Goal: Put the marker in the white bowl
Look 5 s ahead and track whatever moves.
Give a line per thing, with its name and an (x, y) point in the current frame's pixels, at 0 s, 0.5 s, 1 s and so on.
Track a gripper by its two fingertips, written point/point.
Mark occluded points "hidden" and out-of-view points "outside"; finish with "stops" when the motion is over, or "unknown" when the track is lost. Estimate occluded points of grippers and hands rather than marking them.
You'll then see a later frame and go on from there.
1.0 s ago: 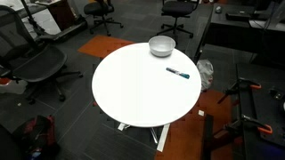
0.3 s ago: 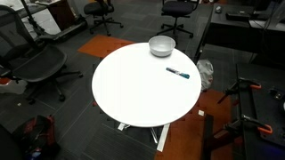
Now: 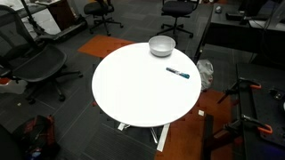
teal marker: (178, 73) (178, 73) (178, 73) (178, 73) (178, 73) (178, 73) (178, 73) (178, 72) (178, 70) (174, 56) (167, 40)
gripper: (241, 10)/(242, 23) (216, 25)/(217, 37) (204, 42)/(202, 53) (196, 53)/(194, 64) (189, 59)/(186, 69) (183, 61)/(179, 72) (179, 65)/(175, 74) (175, 68)/(173, 71) (173, 68)/(172, 69) (169, 54)/(168, 56) (164, 37)/(162, 38)

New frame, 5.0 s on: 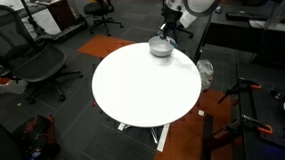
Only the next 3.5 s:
teal marker: (167, 40) (163, 30) (162, 33) (161, 37) (161, 41) (161, 45) stops
gripper: (164, 37)/(162, 38) (160, 25)/(158, 26) (158, 29)/(156, 30) (160, 35)/(157, 36) (162, 38)/(156, 41) (162, 31)/(151, 37) (166, 24)/(154, 32) (177, 23)/(166, 32)

